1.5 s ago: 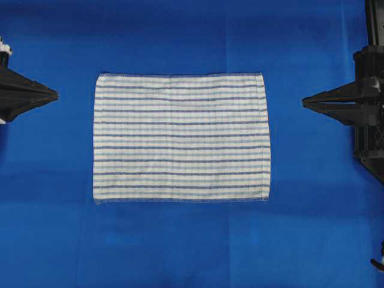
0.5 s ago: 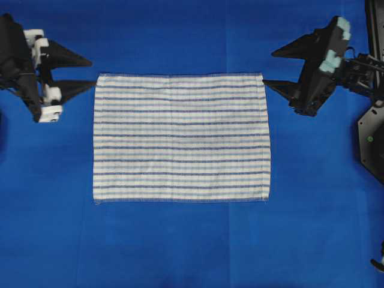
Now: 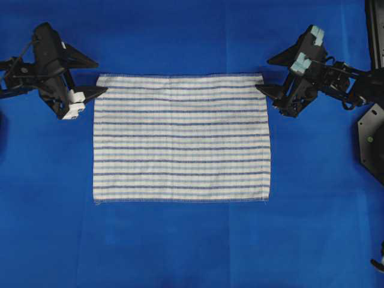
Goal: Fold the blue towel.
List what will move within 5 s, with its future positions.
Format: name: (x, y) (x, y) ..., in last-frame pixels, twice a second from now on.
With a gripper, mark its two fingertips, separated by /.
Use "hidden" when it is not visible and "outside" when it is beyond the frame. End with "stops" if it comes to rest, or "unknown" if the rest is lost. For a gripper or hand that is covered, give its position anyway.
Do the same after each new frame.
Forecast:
white towel with blue stripes: (181, 138) (181, 137) (182, 136) (182, 136) (182, 138) (182, 152) (181, 160) (181, 166) stops
robot's left gripper: (95, 65)/(106, 92) (100, 69)/(109, 90) (103, 80)/(105, 83) (105, 80)/(106, 84) (103, 90)/(104, 94) (105, 124)/(105, 128) (101, 154)/(101, 158) (100, 172)/(100, 176) (101, 166)/(99, 185) (100, 146)/(97, 183) (106, 111)/(107, 148)
robot's right gripper: (256, 85)/(271, 63) (255, 84)/(267, 66) (259, 79)/(260, 78) (258, 77)/(259, 76) (263, 88)/(264, 86) (266, 123)/(266, 121) (259, 155)/(259, 153) (262, 180)/(263, 178) (261, 195)/(263, 174) (260, 187)/(261, 150) (258, 141)/(267, 109)

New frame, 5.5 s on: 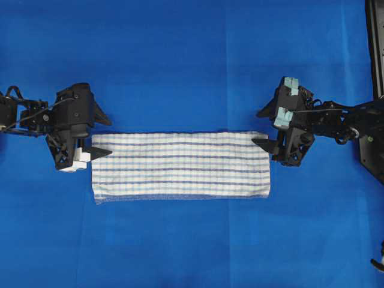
white towel with blue stripes: (181, 166) (181, 166) (179, 164) (181, 145) (182, 137) (195, 126) (219, 129) (226, 129) (214, 129) (200, 128) (190, 128)
robot's left gripper: (108, 121)/(109, 154) (105, 136)/(105, 143) (103, 140)/(103, 144) (103, 136)/(103, 140) (106, 143)/(105, 148) (151, 171)/(151, 176) (215, 192)/(215, 197) (236, 200)/(236, 205) (227, 195)/(227, 199) (206, 191)/(207, 195) (192, 183)/(201, 204)
robot's right gripper: (254, 145)/(264, 115) (256, 142)/(262, 124) (257, 135)/(258, 134) (261, 127)/(261, 126) (265, 123)/(265, 122) (261, 80)/(262, 80) (254, 56)/(254, 55) (241, 48)/(241, 47) (213, 42)/(213, 42) (185, 44)/(185, 43) (180, 44)/(180, 43)

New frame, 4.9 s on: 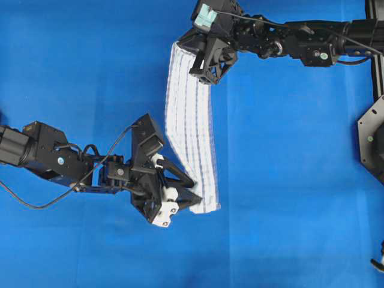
white towel with blue stripes: (191, 127) (187, 130) (181, 130) (181, 130) (181, 130) (181, 130) (181, 130) (181, 130) (182, 127) (183, 123) (184, 121)
robot's left gripper: (193, 185)/(201, 202) (180, 188)/(190, 207) (150, 189)/(162, 212) (128, 168)/(140, 194) (138, 77)/(151, 105) (146, 34)/(161, 64) (142, 23)/(160, 49) (144, 30)/(162, 55) (156, 45)/(159, 48) (160, 41)/(162, 44) (166, 33)/(167, 36)
robot's right gripper: (180, 43)/(180, 42) (174, 53)/(181, 42) (165, 57)/(181, 28) (174, 57)/(190, 27) (197, 53)/(214, 23) (200, 48)/(218, 18) (200, 53)/(217, 26) (198, 58)/(215, 33) (205, 49)/(208, 45) (205, 50)/(206, 49) (209, 43)/(210, 42)

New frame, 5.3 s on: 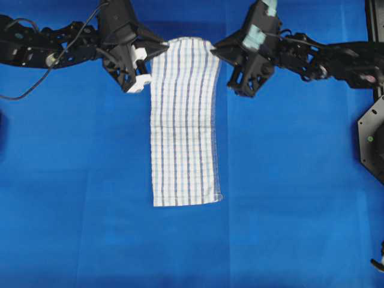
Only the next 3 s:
white towel with blue stripes: (184, 122) (185, 144) (185, 161) (185, 163) stops
robot's left gripper: (165, 45)/(167, 49) (168, 104)/(169, 108) (169, 162)/(169, 167) (167, 176)/(167, 180) (165, 166)/(164, 194) (159, 164)/(155, 208) (133, 138)/(124, 186)
robot's right gripper: (213, 51)/(214, 50) (219, 103)/(219, 101) (221, 158)/(221, 156) (219, 172)/(219, 170) (216, 189)/(219, 158) (216, 192)/(218, 154) (252, 166)/(249, 122)

